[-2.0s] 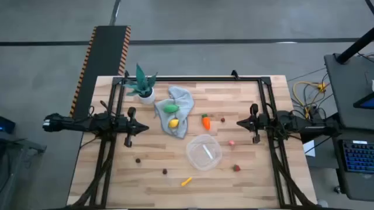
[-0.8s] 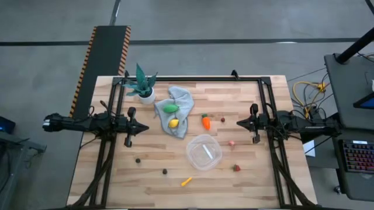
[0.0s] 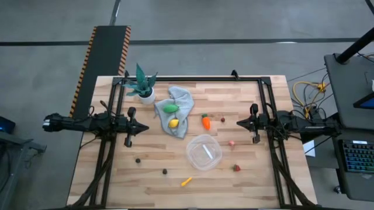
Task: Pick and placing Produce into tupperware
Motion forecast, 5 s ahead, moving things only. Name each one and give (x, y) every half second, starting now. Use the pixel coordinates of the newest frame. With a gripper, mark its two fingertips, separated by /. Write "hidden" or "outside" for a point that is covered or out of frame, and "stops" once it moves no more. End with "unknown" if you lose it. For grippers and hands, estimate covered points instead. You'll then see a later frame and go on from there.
robot's left gripper: (149, 128)/(149, 128) (149, 128)/(149, 128) (149, 128)/(149, 128) (148, 126)/(148, 126) (147, 119)/(147, 119) stops
robot's right gripper: (237, 123)/(237, 123) (237, 123)/(237, 123) (237, 123)/(237, 123) (237, 122)/(237, 122) (235, 117)/(235, 112) (221, 106)/(227, 98) (219, 107)/(226, 102) (220, 111)/(227, 108) (218, 116)/(225, 113) (219, 117)/(224, 114) (222, 116)/(222, 116)

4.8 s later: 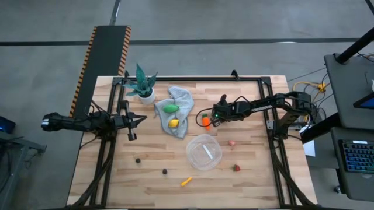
robot's right gripper: (220, 116)/(222, 115) (222, 116)/(222, 116) (216, 113)/(216, 113) (204, 130)/(204, 130) (201, 141)/(201, 141) (204, 142)/(204, 142) (204, 144)/(205, 141) (219, 142)/(222, 136) (228, 143)/(233, 136) (228, 146)/(233, 139) (229, 146)/(233, 140)

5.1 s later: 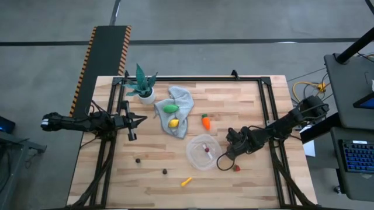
clear plastic tupperware: (204, 152) (204, 152) (204, 152) (204, 152) (204, 152) (204, 152) (204, 152) (204, 152) (209, 151) (211, 150) (212, 149)
robot's right gripper: (229, 146)/(233, 140) (230, 145)/(232, 143) (230, 145)/(231, 144) (227, 146)/(228, 144) (219, 144)/(220, 142) (209, 147)/(210, 145) (211, 153)/(212, 151) (211, 154)/(212, 150) (215, 152)/(217, 147) (219, 147)/(221, 142) (231, 164)/(232, 159)

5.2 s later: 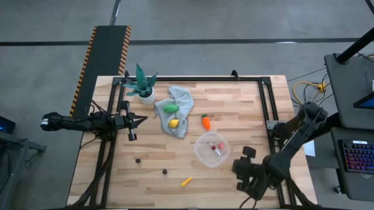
robot's right gripper: (232, 169)/(233, 164) (232, 168)/(233, 163) (232, 169)/(234, 163) (233, 168)/(234, 164) (233, 168)/(234, 165) (233, 167)/(233, 167) (234, 166)/(234, 166) (231, 161)/(231, 161) (220, 148)/(220, 148) (212, 135)/(212, 135) (210, 137)/(210, 137)

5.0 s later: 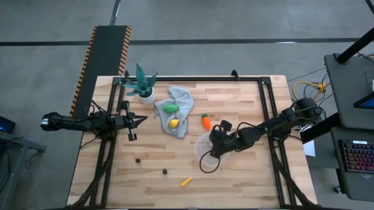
robot's right gripper: (210, 137)/(210, 137) (209, 140)/(209, 140) (208, 142)/(210, 139) (203, 144)/(206, 138) (199, 125)/(205, 116) (201, 113)/(209, 106) (202, 122)/(210, 115) (203, 127)/(211, 120) stops

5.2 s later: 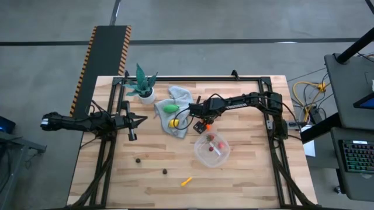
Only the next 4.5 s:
orange toy carrot: (206, 122) (208, 122) (210, 119) (215, 120) (218, 137) hidden hidden hidden hidden hidden
robot's right gripper: (202, 126)/(209, 120) (204, 125)/(207, 121) (205, 122)/(208, 118) (208, 122)/(211, 118) (212, 136)/(216, 131) (213, 143)/(216, 138) (214, 144)/(217, 140) (214, 146)/(218, 141) (213, 147)/(217, 142) (211, 148)/(217, 141)

